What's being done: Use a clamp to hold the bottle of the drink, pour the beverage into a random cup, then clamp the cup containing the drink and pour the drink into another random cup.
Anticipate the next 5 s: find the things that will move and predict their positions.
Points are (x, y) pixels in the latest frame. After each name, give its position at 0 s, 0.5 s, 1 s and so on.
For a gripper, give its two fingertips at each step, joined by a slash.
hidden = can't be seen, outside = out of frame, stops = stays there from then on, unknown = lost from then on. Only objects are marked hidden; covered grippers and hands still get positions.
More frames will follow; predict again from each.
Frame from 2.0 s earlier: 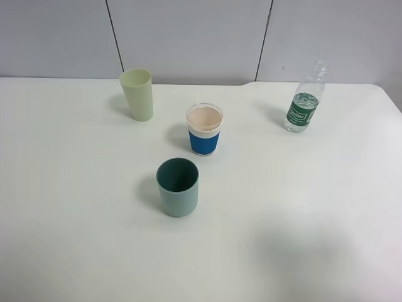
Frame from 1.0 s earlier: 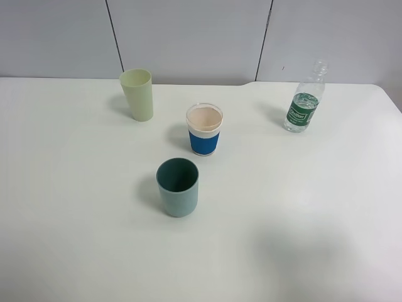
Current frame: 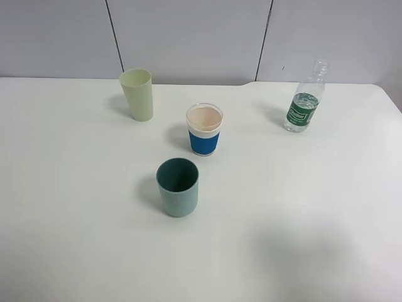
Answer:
black robot gripper: outside outside outside outside outside (378, 133)/(366, 125) (363, 130)/(353, 121) (339, 138)/(331, 128) (321, 135)/(314, 123) (307, 137)/(302, 125) (297, 135)/(291, 121)

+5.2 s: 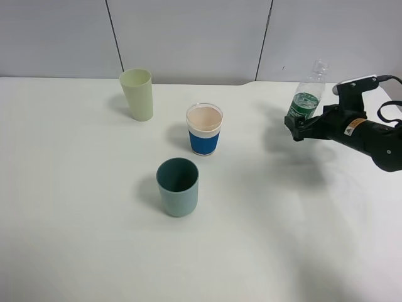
clear water bottle with green label: (305, 99) (305, 99) (304, 97) (302, 94) (301, 86) (285, 76) (266, 72) (237, 83) (209, 95) (211, 86) (209, 81)
black robot gripper: (295, 134)/(288, 120) (291, 129)/(283, 116) (289, 124)/(283, 112) (288, 120)/(283, 108) (287, 110)/(283, 99) (272, 106)/(269, 94) (256, 104)/(255, 90) (235, 110)/(236, 92) (214, 116)/(218, 94) (215, 106)/(220, 84) (214, 100)/(218, 75)

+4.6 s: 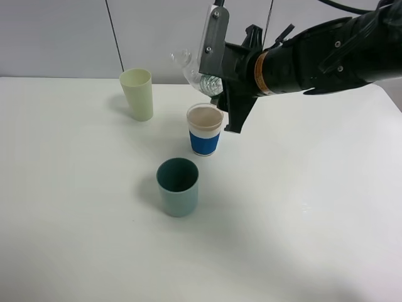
clear water bottle with green label: (212, 82) (208, 81) (204, 80) (205, 83) (205, 83) (204, 85) (205, 86) (201, 89) (201, 91) stops
black robot gripper: (216, 103)/(221, 81) (213, 99)/(217, 73) (211, 96)/(212, 68) (216, 96)/(208, 67) (217, 95)/(207, 67) (218, 93)/(204, 67) (220, 92)/(202, 68) (218, 93)/(198, 73) (218, 92)/(196, 75) stops

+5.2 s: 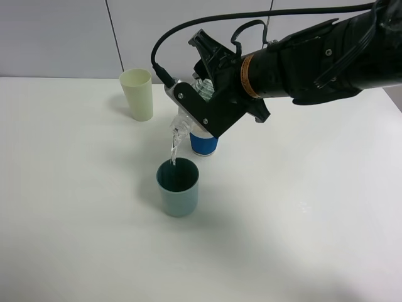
clear water bottle with green label: (201, 93) (202, 94) (202, 95) (200, 96) (200, 96) (201, 95) (200, 96) (198, 96) (197, 95) (194, 97) (191, 104)
black robot gripper: (219, 91)/(194, 76) (219, 91)/(193, 77) (219, 90)/(193, 78) (216, 90)/(190, 79) (216, 89)/(189, 79) (217, 87)/(190, 77) (216, 87)/(187, 78) (213, 87)/(185, 79) (212, 85)/(184, 77) (209, 88)/(180, 80) (204, 97)/(176, 91)

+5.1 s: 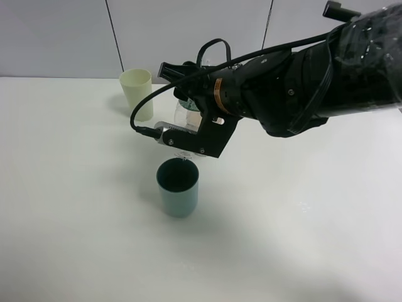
clear water bottle with green label: (190, 106) (187, 107) (188, 108) (186, 107) (182, 80) (230, 51) (295, 26) (305, 28) (311, 37) (305, 74) (297, 105)
black robot gripper: (203, 99)/(176, 93) (200, 99)/(171, 95) (201, 99)/(170, 101) (200, 99)/(169, 97) (199, 85)/(182, 62) (229, 61)/(227, 40) (268, 36)/(281, 26) (277, 55)/(282, 39) (281, 76)/(283, 56) (272, 104)/(282, 88) (266, 129)/(277, 116)

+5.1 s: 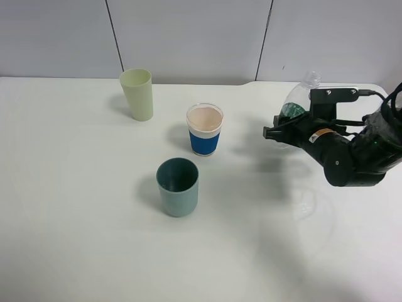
black robot gripper: (265, 133)/(276, 120) (264, 138)/(275, 125) (264, 142)/(269, 128) (276, 118)/(276, 101) (296, 75)/(294, 54) outside outside outside outside outside outside

